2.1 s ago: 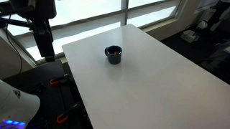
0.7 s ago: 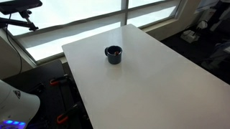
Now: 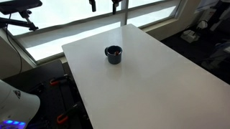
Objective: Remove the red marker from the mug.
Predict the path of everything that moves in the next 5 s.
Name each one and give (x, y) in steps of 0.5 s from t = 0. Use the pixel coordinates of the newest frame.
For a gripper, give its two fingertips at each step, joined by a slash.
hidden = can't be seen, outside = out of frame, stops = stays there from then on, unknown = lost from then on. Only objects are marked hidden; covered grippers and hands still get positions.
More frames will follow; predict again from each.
gripper: (114, 14)/(96, 12) (115, 16)/(97, 14) (119, 22)/(101, 22) (119, 32)/(103, 31) (120, 44)/(105, 42) (122, 46)/(107, 45) (121, 48)/(107, 48) (121, 49)/(107, 48) (122, 45)/(109, 46) (123, 46)/(112, 47) (122, 48)/(111, 49)

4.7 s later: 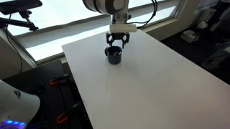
red marker: (116, 54) (116, 54) (116, 54) (116, 54) (114, 55) (112, 55) (114, 51) (120, 43) (129, 40) (136, 49) (139, 59)
gripper: (123, 48)/(112, 48) (122, 48)/(111, 48) (120, 48)/(110, 48) (118, 51)/(110, 51) (116, 54)/(109, 54) (113, 55)/(110, 55) (114, 53)/(112, 53) (121, 41)/(118, 40) (131, 37)/(128, 37) (138, 50)/(135, 49) (139, 60)/(136, 59)

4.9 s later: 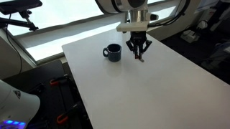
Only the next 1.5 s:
red marker: (140, 59) (135, 64) (130, 69) (126, 73)
gripper: (140, 58)/(137, 58) (134, 67)/(131, 67) (132, 70)/(129, 69) (128, 76)/(120, 74)

